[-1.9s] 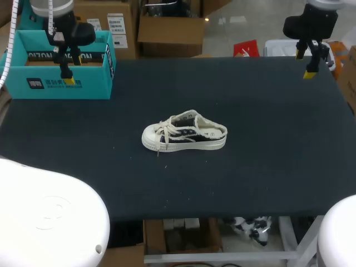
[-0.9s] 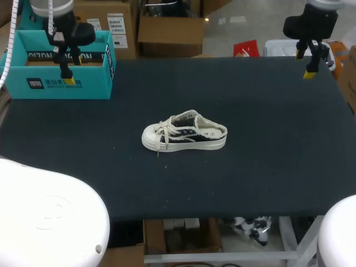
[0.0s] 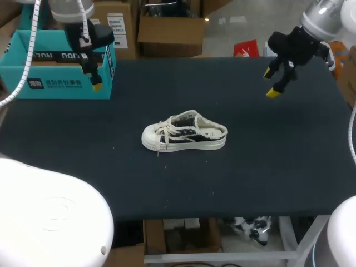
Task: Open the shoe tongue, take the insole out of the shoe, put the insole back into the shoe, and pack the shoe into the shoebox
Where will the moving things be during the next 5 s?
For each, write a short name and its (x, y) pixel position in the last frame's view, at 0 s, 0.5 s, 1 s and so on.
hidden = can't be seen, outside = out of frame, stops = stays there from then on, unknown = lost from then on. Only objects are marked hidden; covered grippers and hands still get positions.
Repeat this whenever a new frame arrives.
robot's left gripper: (93, 77) (97, 80) (111, 87) (121, 95) (129, 97) (140, 106) (149, 109) (153, 111) (158, 113) (170, 111) (186, 114)
robot's right gripper: (269, 84) (267, 90) (251, 102) (238, 118) (232, 126) (225, 131) (221, 135) (216, 137) (214, 138) stops

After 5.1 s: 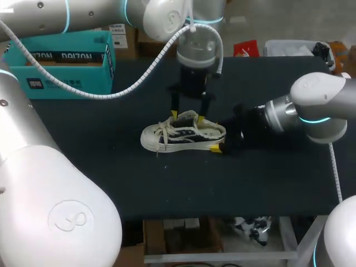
robot's left gripper: (187, 115) (189, 119) (184, 117) (165, 119) (153, 119) (156, 117) (174, 103) (178, 106) (186, 113) (186, 130) (183, 137)

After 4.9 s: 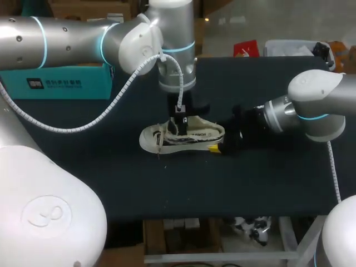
blue and white insole: (184, 136) (184, 136) (184, 137) (184, 137) (184, 137) (184, 136) (185, 135) (185, 135) (185, 134) (187, 128) (193, 121)
robot's left gripper: (184, 137) (183, 140) (182, 143) (183, 143) (183, 142) (184, 137) (186, 134) (186, 134) (187, 131) (184, 125) (189, 118)

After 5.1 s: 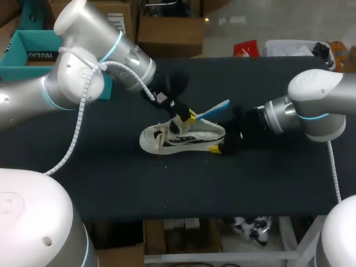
black and white canvas shoe: (182, 136) (182, 136) (182, 136) (182, 136) (182, 136) (182, 136) (184, 133) (186, 131) (188, 133) (190, 137) (193, 138)
blue and white insole: (194, 120) (199, 114) (190, 111) (165, 115) (136, 122) (126, 127) (130, 124) (135, 120) (141, 113) (148, 102) (152, 99)
robot's left gripper: (192, 116) (198, 109) (185, 106) (154, 109) (128, 117) (119, 121) (117, 122) (123, 117) (138, 103) (142, 95) (147, 94)
robot's right gripper: (213, 139) (216, 137) (229, 122) (217, 106) (201, 108) (193, 114) (191, 117) (194, 117) (199, 120) (201, 127) (207, 128)

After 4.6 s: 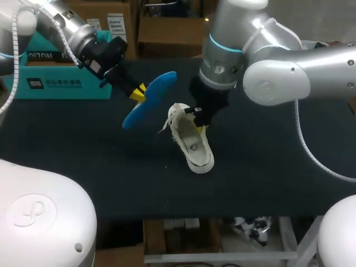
blue and white insole: (150, 100) (153, 99) (156, 99) (164, 99) (165, 99) (173, 105) (176, 106) (183, 116) (190, 125) (197, 134) (202, 138)
robot's left gripper: (143, 94) (147, 93) (149, 93) (158, 93) (157, 93) (167, 101) (170, 102) (177, 109) (186, 118) (193, 127) (198, 130)
robot's right gripper: (202, 128) (207, 128) (210, 127) (221, 123) (227, 122) (233, 124) (229, 123) (229, 127) (224, 134) (217, 136) (213, 136)

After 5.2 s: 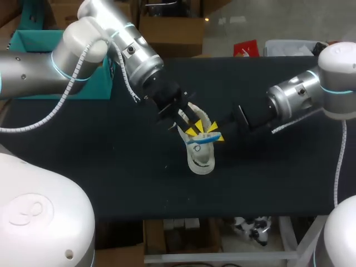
blue and white insole: (203, 139) (205, 139) (208, 146) (211, 151) (212, 151) (210, 150) (208, 150) (208, 150) (206, 149) (205, 146) (206, 150)
robot's left gripper: (199, 131) (200, 133) (187, 122) (171, 111) (168, 109) (172, 119) (172, 125) (177, 130) (183, 137) (191, 139) (194, 139)
robot's right gripper: (213, 137) (213, 137) (216, 140) (217, 143) (218, 144) (216, 142) (215, 141) (214, 143) (211, 144) stops

